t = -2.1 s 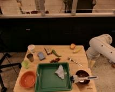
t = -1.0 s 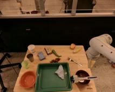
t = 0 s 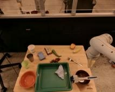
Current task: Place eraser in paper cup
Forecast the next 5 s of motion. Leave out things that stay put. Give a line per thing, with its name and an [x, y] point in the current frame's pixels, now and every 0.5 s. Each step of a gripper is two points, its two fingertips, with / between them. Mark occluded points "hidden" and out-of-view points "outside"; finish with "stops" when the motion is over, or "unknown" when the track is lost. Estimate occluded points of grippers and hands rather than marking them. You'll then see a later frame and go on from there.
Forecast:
robot's right gripper: [88, 67]/[85, 54] [88, 67]/[86, 54] [79, 63]/[81, 51] [69, 59]/[72, 47] [69, 59]/[72, 47] [66, 56]/[71, 46] [54, 54]/[60, 44] [46, 53]/[50, 43] [45, 55]/[48, 46] [46, 54]/[49, 45] [46, 55]/[49, 46]

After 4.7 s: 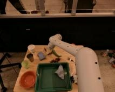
whiteboard eraser: [48, 51] [48, 51] [48, 51] [48, 51] [48, 51] [47, 52] [46, 51] [45, 48] [43, 44] [36, 41] [33, 41]
robot's right gripper: [46, 54]/[50, 46] [45, 55]/[49, 47] [45, 55]/[50, 47] [45, 55]/[50, 48] [45, 56]/[49, 48] [46, 54]/[48, 50] [46, 51]/[47, 51] [46, 47]/[47, 47] [44, 44]/[44, 43] [37, 41]/[37, 41] [36, 41]/[36, 40]

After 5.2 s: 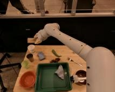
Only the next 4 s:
whiteboard eraser: [33, 41] [28, 41] [29, 43] [29, 43] [29, 44] [29, 44] stops
robot's right gripper: [35, 41]/[35, 40] [30, 41]/[30, 41] [30, 43]/[30, 42] [30, 43]/[29, 42] [29, 44]/[29, 43] [30, 44]/[29, 44] [29, 45]/[29, 44] [30, 45]/[30, 44] [30, 46]/[29, 43]

